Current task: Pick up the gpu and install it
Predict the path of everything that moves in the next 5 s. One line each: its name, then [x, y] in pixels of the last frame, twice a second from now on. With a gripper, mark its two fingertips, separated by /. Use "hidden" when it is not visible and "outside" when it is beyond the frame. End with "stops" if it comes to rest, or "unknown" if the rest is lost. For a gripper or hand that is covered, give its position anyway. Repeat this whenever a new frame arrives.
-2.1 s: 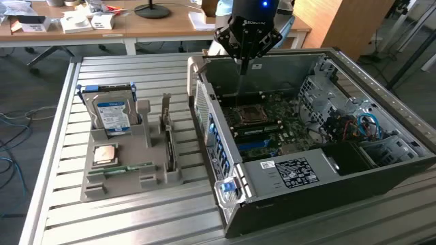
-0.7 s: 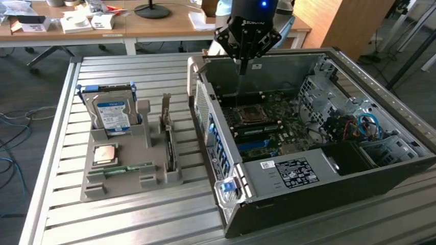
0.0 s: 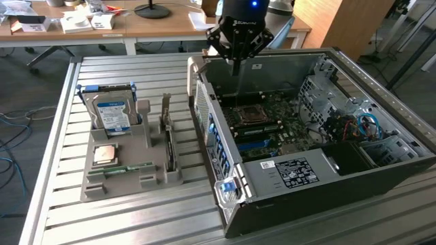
gripper: [233, 72]/[233, 72] [228, 73]/[227, 73] [221, 74]/[221, 74] [215, 74]/[215, 74] [210, 75]/[210, 75] [205, 75]/[205, 75] [201, 76]/[201, 76] [199, 76]/[199, 76] [199, 76]/[199, 76] [198, 76]/[198, 76] [195, 76]/[195, 76]

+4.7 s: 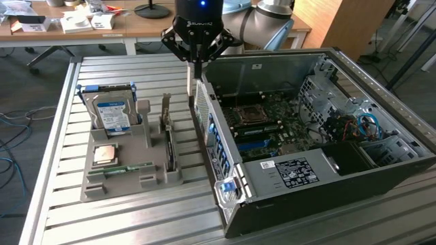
gripper: [197, 76]/[197, 76] [194, 76]/[193, 76] [191, 77]/[191, 77] [189, 77]/[189, 77] [185, 77]/[185, 77] [181, 78]/[180, 78] [176, 78]/[175, 78] [172, 79]/[172, 79] [168, 79]/[168, 79] [165, 79]/[164, 79] [163, 80]/[163, 80]

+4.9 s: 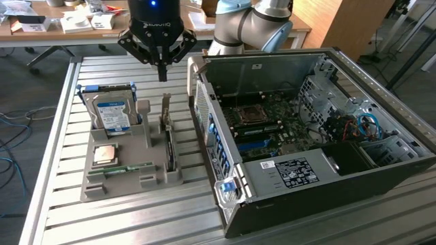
gripper: [163, 80]/[163, 80] [163, 80]/[163, 80] [163, 80]/[163, 80] [161, 80]/[161, 80] [161, 80]/[161, 80] [162, 83]/[161, 83] [162, 86]/[162, 86] [163, 89]/[163, 89] stops

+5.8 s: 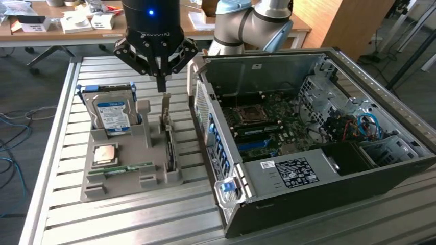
gripper: [162, 90]/[162, 90] [162, 90]/[162, 90] [164, 90]/[160, 91] [171, 90]/[153, 91] [173, 89]/[152, 91] [173, 95]/[152, 96] [173, 95]/[152, 96] [173, 95]/[152, 96] [173, 95]/[152, 96] [173, 97]/[152, 98] [173, 100]/[153, 101]

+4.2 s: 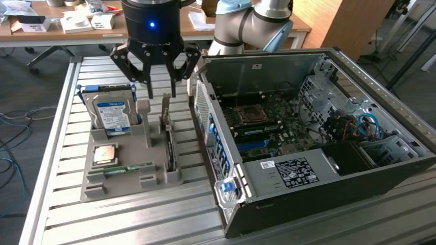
gripper: [173, 95]/[152, 96] [173, 98]/[153, 99] [173, 101]/[153, 103] [173, 104]/[153, 105] [173, 105]/[153, 106] [173, 105]/[154, 106] [173, 105]/[154, 106] [173, 105]/[154, 106] [173, 107]/[154, 108] stops

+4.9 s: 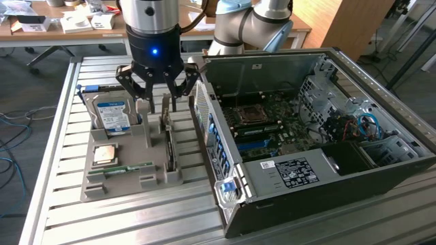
gripper: [174, 110]/[154, 111] [174, 110]/[154, 111] [174, 110]/[154, 112] [174, 112]/[155, 113] [174, 114]/[155, 115] [174, 115]/[155, 117] [174, 117]/[155, 118] stops

